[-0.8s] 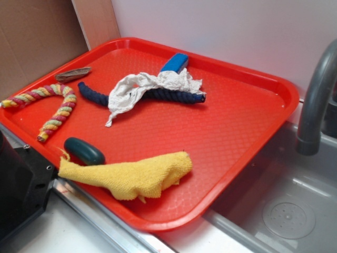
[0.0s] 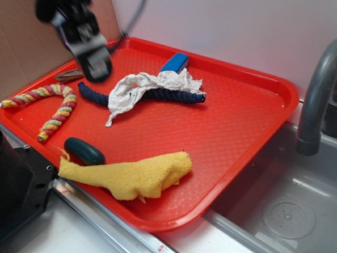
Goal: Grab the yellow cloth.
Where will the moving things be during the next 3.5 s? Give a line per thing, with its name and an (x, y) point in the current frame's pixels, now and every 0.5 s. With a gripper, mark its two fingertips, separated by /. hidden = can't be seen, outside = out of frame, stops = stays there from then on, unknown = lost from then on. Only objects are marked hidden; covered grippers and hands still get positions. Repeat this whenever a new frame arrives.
yellow cloth: (131, 176) (127, 175) (125, 174) (121, 173) (117, 171) (120, 176) (114, 166) (95, 138)
robot's right gripper: (90, 60)/(106, 84) (147, 178)/(134, 219) (137, 191)/(125, 227) (133, 136)/(124, 174) (133, 133)/(123, 172) (123, 178)/(118, 214) (122, 187)/(120, 210) (105, 115)/(106, 125)

